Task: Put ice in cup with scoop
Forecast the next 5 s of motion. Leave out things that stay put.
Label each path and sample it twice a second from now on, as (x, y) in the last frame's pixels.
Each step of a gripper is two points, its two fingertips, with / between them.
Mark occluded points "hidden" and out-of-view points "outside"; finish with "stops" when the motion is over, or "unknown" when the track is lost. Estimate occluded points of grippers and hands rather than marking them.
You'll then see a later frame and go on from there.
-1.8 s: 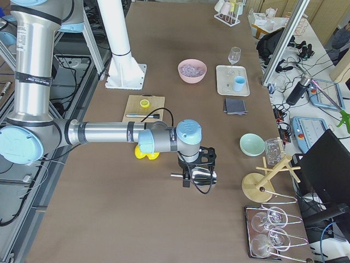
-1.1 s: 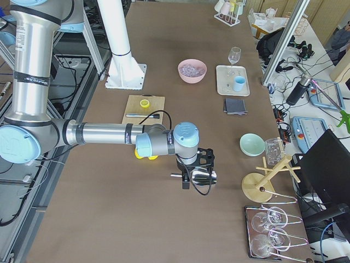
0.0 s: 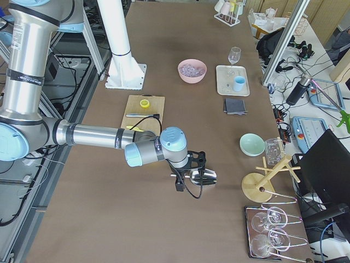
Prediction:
metal ice scoop: (199, 176) (199, 176) (199, 176) (199, 176) (199, 176) (199, 176) (201, 168) (204, 156) (206, 144) (205, 129) (202, 113)
left gripper: (180, 190)/(182, 170) (178, 186)/(181, 169) (177, 183)/(180, 168) (175, 184)/(178, 169) (174, 183)/(177, 171) (174, 179)/(175, 173) (177, 171)/(177, 167) (182, 160)/(181, 156) (186, 149)/(185, 145) (188, 135)/(187, 132) (190, 120)/(188, 118)
right gripper: outside outside (194, 26)/(204, 24) (189, 35)/(200, 34) (187, 42)/(199, 41) (187, 45)/(199, 45) (187, 49)/(199, 49) (187, 53)/(199, 53) (186, 58)/(198, 58) (186, 60)/(198, 60) (186, 62)/(198, 62)

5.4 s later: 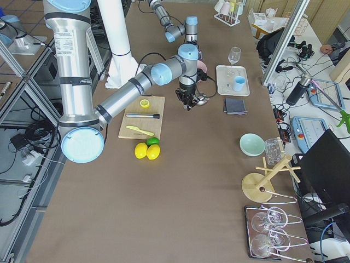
metal ice scoop: (199, 101) (191, 85) (192, 75) (193, 66) (194, 63) (193, 66) (192, 69) stops
left gripper: (191, 108)/(188, 106) (185, 90)/(183, 89) (187, 78)/(186, 77) (189, 65)/(191, 65) (190, 60)/(193, 60) (190, 61)/(193, 61) (190, 62)/(193, 62) (190, 63)/(193, 63) (190, 66)/(193, 66) (189, 70)/(193, 70) (188, 73)/(191, 73)

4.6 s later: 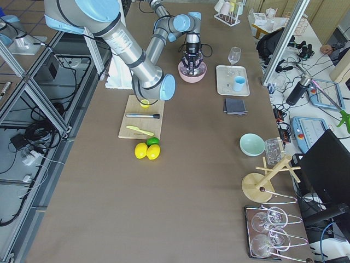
metal ice scoop: (192, 70) (192, 71) (192, 71) (192, 72) (193, 73) (194, 72) (195, 70) (196, 69) (204, 71) (213, 73) (221, 75)
left gripper: (189, 71)/(192, 71) (188, 74)/(191, 74) (187, 77)/(190, 77) (186, 80)/(189, 80) (187, 83)/(190, 82) (187, 83)/(189, 82) (187, 83)/(189, 81) (188, 83)/(189, 80) (193, 84)/(193, 81) (199, 85)/(198, 82) (208, 86)/(207, 83)
right gripper: (186, 62)/(198, 62) (186, 62)/(198, 62) (186, 62)/(198, 62) (186, 62)/(198, 62) (186, 62)/(198, 62) (186, 62)/(198, 62) (186, 62)/(198, 62) (186, 62)/(198, 62) (186, 62)/(198, 62) (186, 62)/(198, 62) (185, 55)/(197, 55)

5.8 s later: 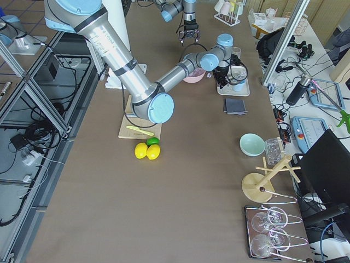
metal ice scoop: (235, 79) (232, 80) (232, 80) (232, 80) (231, 80) (231, 79) (229, 83) (225, 95) (221, 107) (216, 126) (211, 144)
left gripper: (221, 87)/(221, 84) (219, 86)/(218, 83) (220, 85)/(220, 82) (221, 84)/(221, 81) (222, 82)/(221, 79) (223, 81)/(222, 78) (220, 85)/(219, 82) (210, 97)/(210, 94) (201, 109)/(201, 106) (194, 126)/(195, 123) (188, 144)/(188, 141)
right gripper: (183, 45)/(195, 45) (185, 40)/(197, 39) (194, 22)/(203, 19) outside outside outside outside outside outside outside outside

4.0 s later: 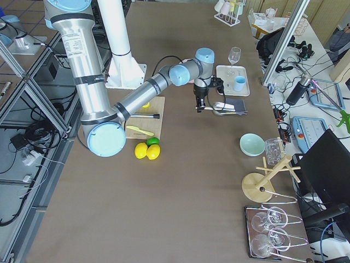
metal ice scoop: (221, 108) (216, 127) (211, 146) (206, 164) (205, 165) stops
left gripper: (200, 110)/(201, 107) (194, 128)/(194, 124) (187, 145)/(188, 142) (181, 162)/(182, 159) (180, 165)/(181, 159) (179, 168)/(181, 159) (180, 173)/(182, 159) (181, 179)/(182, 160) (176, 187)/(178, 168) (172, 195)/(174, 175) (172, 197)/(174, 176)

